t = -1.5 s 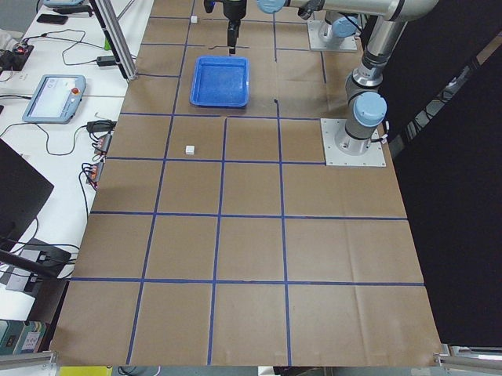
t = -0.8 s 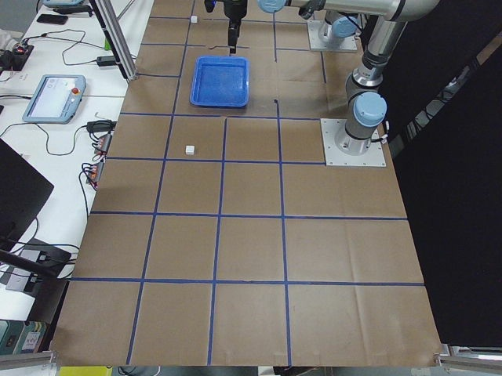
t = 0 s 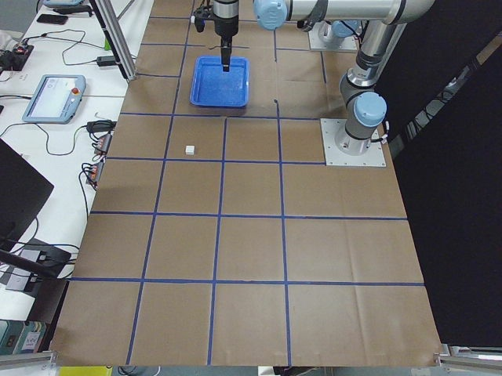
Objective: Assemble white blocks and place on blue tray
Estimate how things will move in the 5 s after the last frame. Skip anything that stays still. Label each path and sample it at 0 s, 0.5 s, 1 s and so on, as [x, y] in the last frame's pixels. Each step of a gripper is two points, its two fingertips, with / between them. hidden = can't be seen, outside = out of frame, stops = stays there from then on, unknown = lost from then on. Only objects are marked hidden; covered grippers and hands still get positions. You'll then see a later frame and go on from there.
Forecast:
small white block: [190, 150] [190, 150] [190, 150] [190, 150] [190, 147] [191, 142] [198, 128] [210, 108] [221, 87] [226, 81] [225, 83]
robot's left gripper: [224, 75]/[225, 59] [198, 115]/[200, 99] [184, 142]/[188, 126] [186, 154]/[190, 138] [189, 156]/[191, 146] [189, 152]/[190, 146] [199, 122]/[202, 117] [217, 92]/[221, 88] [224, 82]/[230, 80] [222, 81]/[229, 82] [223, 85]/[230, 86]
robot's right gripper: outside outside outside outside outside [209, 0]/[194, 0] [208, 12]/[193, 12] [208, 18]/[193, 18] [207, 19]/[193, 19] [204, 21]/[195, 21] [202, 21]/[196, 21]

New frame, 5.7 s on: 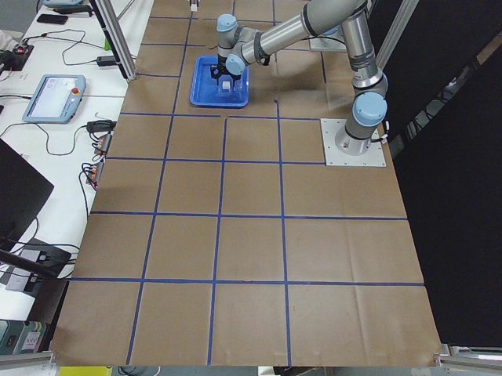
small white block: [194, 8] [200, 20] [206, 33] [213, 48] [219, 64] [222, 73] [224, 79] stops
robot's left gripper: [218, 82]/[235, 83] [222, 67]/[241, 67] [237, 59]/[258, 55] [238, 57]/[251, 46] [233, 49]/[235, 35] [229, 49]/[230, 34] stops
robot's right gripper: [201, 7]/[195, 7] [213, 11]/[207, 11] [216, 31]/[209, 31] [217, 50]/[210, 49] [225, 69]/[219, 67] [229, 81]/[223, 79] stops

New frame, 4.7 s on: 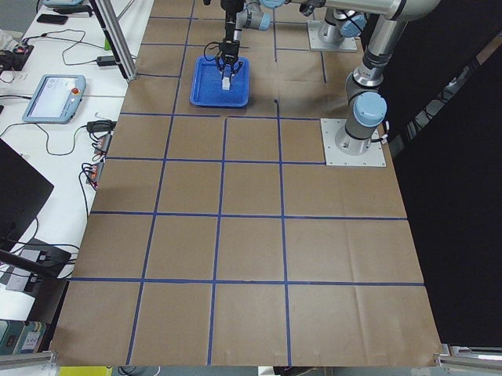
robot's right gripper: [231, 83]/[225, 81] [231, 83]/[225, 82] [232, 83]/[226, 82] [233, 85]/[227, 83] [233, 85]/[227, 83] [233, 85]/[226, 83] [233, 85]/[226, 83] [235, 84]/[223, 81] [234, 76]/[218, 71] [237, 64]/[223, 58] [246, 50]/[234, 44]

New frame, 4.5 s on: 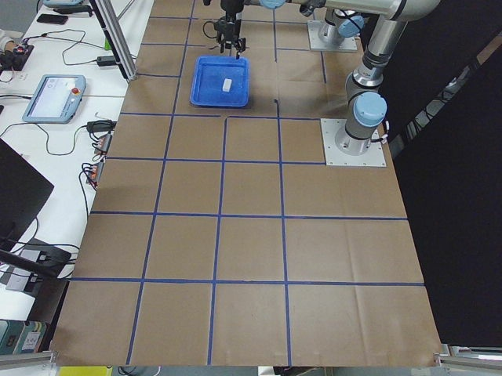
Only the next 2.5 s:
robot's right gripper: [238, 63]/[223, 57] [246, 49]/[235, 42] [246, 33]/[240, 23] [246, 14]/[243, 4] [245, 4]/outside outside

